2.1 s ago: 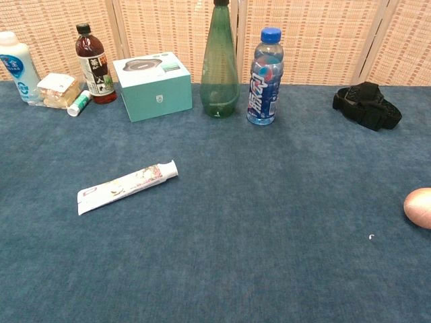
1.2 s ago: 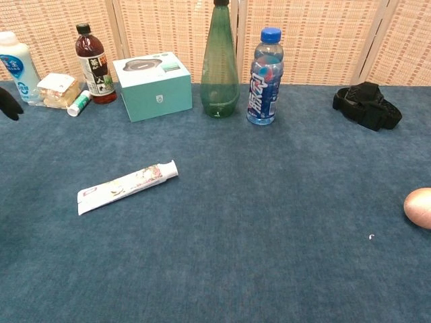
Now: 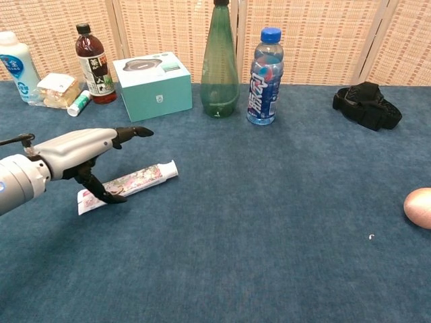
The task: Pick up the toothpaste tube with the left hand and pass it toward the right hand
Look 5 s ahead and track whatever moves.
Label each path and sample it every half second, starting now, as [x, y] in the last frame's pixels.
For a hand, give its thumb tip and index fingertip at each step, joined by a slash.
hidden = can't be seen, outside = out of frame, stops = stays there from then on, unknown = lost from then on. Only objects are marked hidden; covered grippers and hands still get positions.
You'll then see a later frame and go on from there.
white floral toothpaste tube: [127, 186] [127, 180] [127, 177] [127, 176] [127, 175] [125, 174] [125, 174] [126, 173] [132, 146] [152, 116] [180, 110]
left robot hand: [127, 200]/[154, 133] [119, 193]/[142, 130] [112, 186]/[127, 154] [125, 185]/[136, 163] [128, 182]/[138, 166] [123, 182]/[138, 162] [125, 182]/[139, 166] [129, 180]/[139, 166] [132, 151]/[140, 133] [147, 122]/[156, 97] [175, 116]/[184, 86]

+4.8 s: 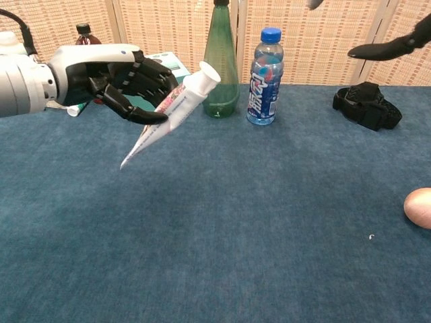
white floral toothpaste tube: [173, 111] [191, 108] [195, 109] [199, 110] [199, 111] [198, 103] [196, 99] [187, 87] [174, 77] [164, 115] [150, 150]
left robot hand: [168, 118]/[177, 89] [187, 112]/[195, 82] [191, 113]/[200, 82] [195, 114]/[204, 81] [197, 113]/[204, 78] [199, 105]/[201, 66] [197, 100]/[198, 63] [185, 86]/[187, 61] [175, 71]/[176, 49] [165, 113]/[170, 95] [152, 150]/[161, 136]
right robot hand: [348, 53]/[310, 8] [279, 72]/[242, 35] [249, 79]/[218, 47] [238, 79]/[217, 57] [236, 76]/[218, 55] [232, 63]/[214, 41] [234, 46]/[226, 23] [249, 48]/[242, 30] [256, 57]/[249, 41] [316, 25]/[304, 15] [371, 8]/[360, 0]

